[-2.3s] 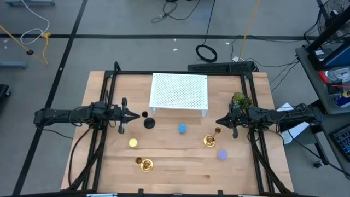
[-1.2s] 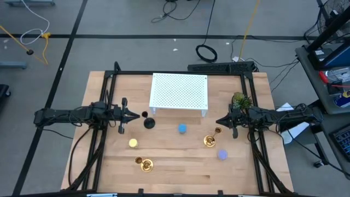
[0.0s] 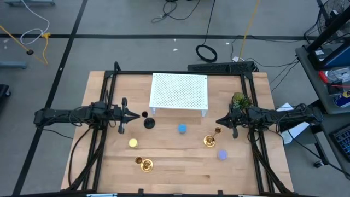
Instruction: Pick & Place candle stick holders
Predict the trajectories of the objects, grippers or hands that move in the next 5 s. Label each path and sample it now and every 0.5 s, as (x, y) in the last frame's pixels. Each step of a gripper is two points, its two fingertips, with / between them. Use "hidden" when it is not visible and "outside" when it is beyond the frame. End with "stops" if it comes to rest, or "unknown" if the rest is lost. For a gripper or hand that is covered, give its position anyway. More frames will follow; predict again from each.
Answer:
black candlestick holder: (148, 120) (148, 120) (148, 120) (148, 120) (148, 120) (148, 120) (148, 120) (148, 121) (150, 124) (154, 117) (157, 96)
robot's left gripper: (140, 116)/(140, 117) (140, 116)/(140, 117) (140, 116)/(140, 117) (140, 115)/(140, 116) (142, 113)/(142, 119) (146, 114)/(146, 120) (148, 114)/(148, 120) (148, 117)/(148, 117) (149, 121)/(149, 122) (153, 119)/(153, 119) (155, 89)/(156, 90)
robot's right gripper: (216, 123)/(216, 123) (216, 123)/(216, 123) (217, 119)/(217, 119) (219, 112)/(219, 112) (215, 114)/(216, 109) stops

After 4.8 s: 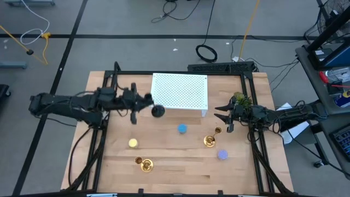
black candlestick holder: (155, 106) (159, 80) (159, 78) stops
robot's left gripper: (154, 101)/(154, 101) (159, 74)/(159, 75) (160, 71)/(160, 71) (159, 70)/(160, 71) (159, 70)/(160, 71) (158, 68)/(161, 73) (152, 71)/(155, 78) (146, 86)/(147, 93) (144, 114)/(142, 121) (144, 124)/(140, 131) (145, 125)/(140, 132)
robot's right gripper: (214, 115)/(215, 110) (214, 115)/(215, 110) (214, 115)/(215, 110) (214, 115)/(215, 110) (214, 115)/(215, 110) (214, 115)/(215, 110) (214, 115)/(215, 110) (214, 115)/(215, 110) (214, 122)/(214, 117) (217, 134)/(215, 129) (219, 142)/(215, 137)

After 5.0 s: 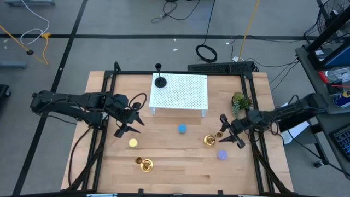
tall gold candlestick holder: (213, 139) (212, 137) (211, 135) (209, 123) (206, 102) (202, 81) (199, 71) stops
robot's left gripper: (145, 125)/(140, 132) (145, 125)/(141, 132) (145, 125)/(141, 132) (145, 124)/(142, 131) (145, 124)/(142, 131) (145, 124)/(142, 131) (145, 124)/(142, 131) (145, 124)/(142, 131) (145, 123)/(142, 130) (142, 128)/(138, 135) (142, 141)/(137, 147)
robot's right gripper: (219, 142)/(215, 137) (213, 139)/(211, 135) (210, 131)/(210, 130) (204, 130)/(204, 130) (197, 110)/(196, 110) (202, 70)/(202, 70) (198, 66)/(199, 65) (198, 68)/(199, 68) (198, 70)/(201, 66) (201, 76)/(206, 70) (199, 93)/(202, 85)

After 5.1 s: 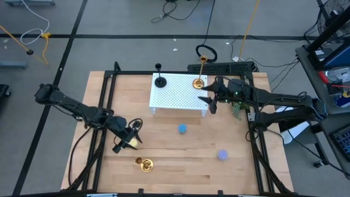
shorter gold candlestick holder: (144, 164) (144, 164) (145, 164) (153, 154) (166, 138) (177, 119) (182, 92) (180, 84) (178, 79) (178, 77) (179, 76)
robot's left gripper: (142, 144)/(137, 150) (144, 155)/(139, 162) (149, 161)/(145, 168) (151, 161)/(150, 162) (168, 145)/(168, 146) (181, 117)/(181, 118) (184, 92)/(184, 92) (181, 83)/(182, 83) (180, 78)/(180, 78) stops
robot's right gripper: (198, 97)/(201, 89) (197, 108)/(198, 99) (197, 109)/(198, 101) (197, 111)/(198, 103) (196, 116)/(197, 107) stops

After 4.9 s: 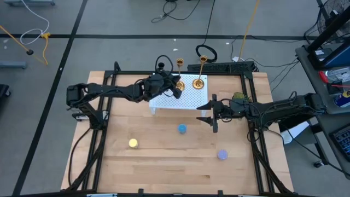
robot's left gripper: (179, 76)/(180, 76) (179, 77)/(181, 79) (178, 79)/(181, 82) (169, 85)/(171, 88) (160, 80)/(163, 82) (160, 74)/(162, 76) (159, 75)/(162, 77) (156, 86)/(158, 89) (151, 116)/(152, 119) (137, 133)/(138, 136) (128, 138)/(130, 141)
robot's right gripper: (196, 117)/(197, 108) (196, 117)/(197, 108) (197, 117)/(197, 109) (197, 117)/(197, 109) (197, 117)/(197, 109) (197, 117)/(197, 109) (197, 117)/(197, 109) (197, 117)/(197, 109) (198, 120)/(198, 112) (199, 128)/(198, 120) (199, 128)/(198, 120)

